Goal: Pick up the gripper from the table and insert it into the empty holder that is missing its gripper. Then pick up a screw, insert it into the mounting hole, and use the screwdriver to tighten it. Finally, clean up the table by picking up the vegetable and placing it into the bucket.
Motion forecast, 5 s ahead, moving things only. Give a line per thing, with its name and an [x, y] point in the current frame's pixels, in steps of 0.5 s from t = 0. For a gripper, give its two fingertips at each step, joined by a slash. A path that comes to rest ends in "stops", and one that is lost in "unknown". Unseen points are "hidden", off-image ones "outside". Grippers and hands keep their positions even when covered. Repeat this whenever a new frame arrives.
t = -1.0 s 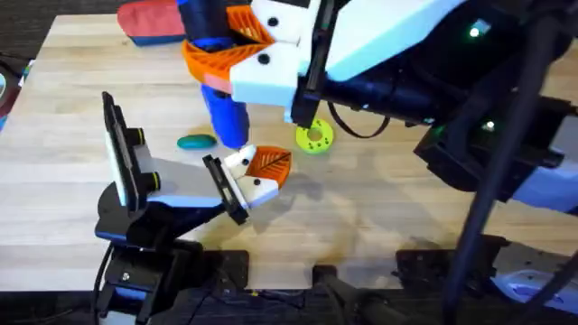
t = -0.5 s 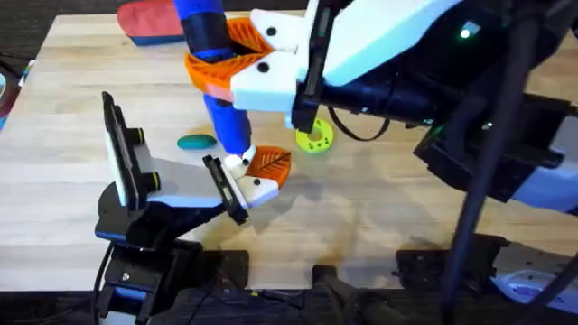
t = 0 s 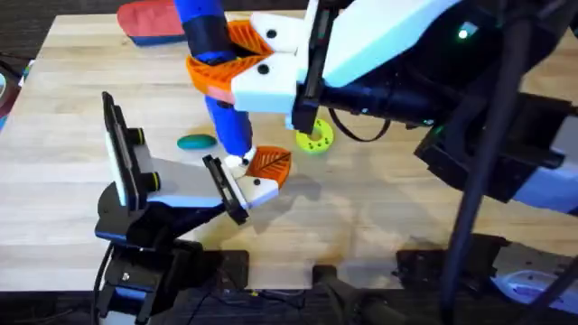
blue electric screwdriver: [215, 62] [217, 64] [217, 63] [217, 60] [217, 58] [219, 62] [219, 62] [241, 42] [318, 36] [365, 60] [366, 75]
left gripper: [289, 152]/[291, 154] [289, 152]/[291, 154] [289, 152]/[291, 154] [289, 152]/[291, 154] [289, 152]/[291, 154] [289, 152]/[291, 154] [289, 152]/[291, 154] [289, 152]/[291, 154] [289, 152]/[291, 154] [281, 142]/[299, 168] [273, 133]/[303, 170]
right gripper: [188, 59]/[206, 30] [189, 61]/[207, 31] [190, 59]/[208, 30] [190, 55]/[208, 26] [190, 51]/[209, 23] [191, 57]/[210, 30] [192, 57]/[211, 30] [216, 27]/[237, 9] [303, 36]/[312, 18] [353, 72]/[355, 52] [348, 76]/[363, 59]

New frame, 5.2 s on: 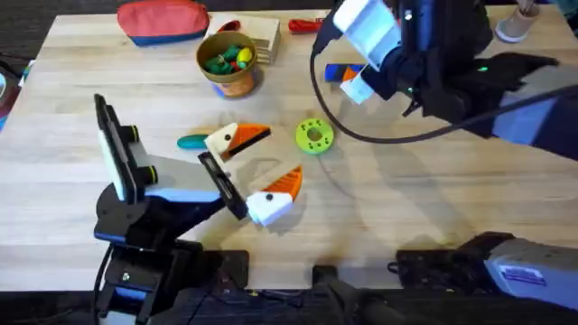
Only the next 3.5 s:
green toy cucumber: [196, 142] hidden [196, 142] [196, 142] [191, 104] [185, 66] [203, 43] [222, 49]
left gripper: [270, 131]/[301, 165] [206, 83]/[252, 110] [163, 144]/[210, 116] [188, 150]/[201, 130] [183, 106]/[196, 93] [178, 62]/[191, 55] [192, 41]/[211, 30] [193, 56]/[234, 26]
right gripper: [346, 69]/[368, 54] [333, 60]/[363, 32] [332, 61]/[363, 32] [332, 61]/[363, 32] [340, 79]/[377, 46] [347, 97]/[392, 60] stops

